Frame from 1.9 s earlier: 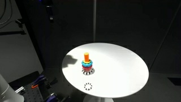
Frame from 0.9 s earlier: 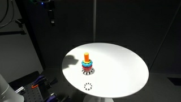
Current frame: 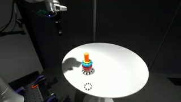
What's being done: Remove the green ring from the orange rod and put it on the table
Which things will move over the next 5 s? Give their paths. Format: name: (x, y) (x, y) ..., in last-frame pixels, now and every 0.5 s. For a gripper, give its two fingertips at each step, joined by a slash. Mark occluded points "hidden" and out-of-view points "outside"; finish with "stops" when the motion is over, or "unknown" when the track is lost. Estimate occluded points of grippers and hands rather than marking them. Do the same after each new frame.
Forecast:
gripper: (61, 36)/(59, 34) (65, 43)/(65, 40) (70, 50)/(70, 46) (72, 53)/(72, 48) (72, 53)/(72, 48) (76, 56)/(76, 51) (79, 60)/(79, 55) (81, 65)/(82, 59) (83, 65)/(83, 60) (84, 64)/(85, 58) (85, 64)/(86, 59)

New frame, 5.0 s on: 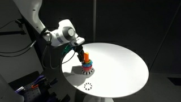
gripper: (85, 64)/(86, 59) (86, 64)/(86, 60) (86, 64)/(87, 60) (86, 61)/(86, 56) (85, 56)/(86, 52) (84, 54)/(84, 49) (82, 56)/(83, 50) (83, 59)/(84, 54) (83, 61)/(84, 56) (85, 62)/(86, 57) (86, 64)/(87, 58)

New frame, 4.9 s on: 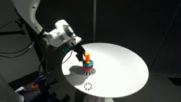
light green ring: (88, 61) (88, 61) (88, 62) (89, 61) (90, 59) (90, 54) (88, 49) (85, 48) (82, 52) (80, 57) (76, 61)
gripper: (86, 63)/(87, 58) (86, 65)/(88, 59) (87, 64)/(88, 60) (87, 64)/(89, 60) (88, 62)/(89, 57) (88, 56)/(89, 52) (87, 52)/(88, 47) (83, 50)/(84, 46) (80, 54)/(81, 49) (79, 58)/(80, 53) (78, 60)/(79, 54)

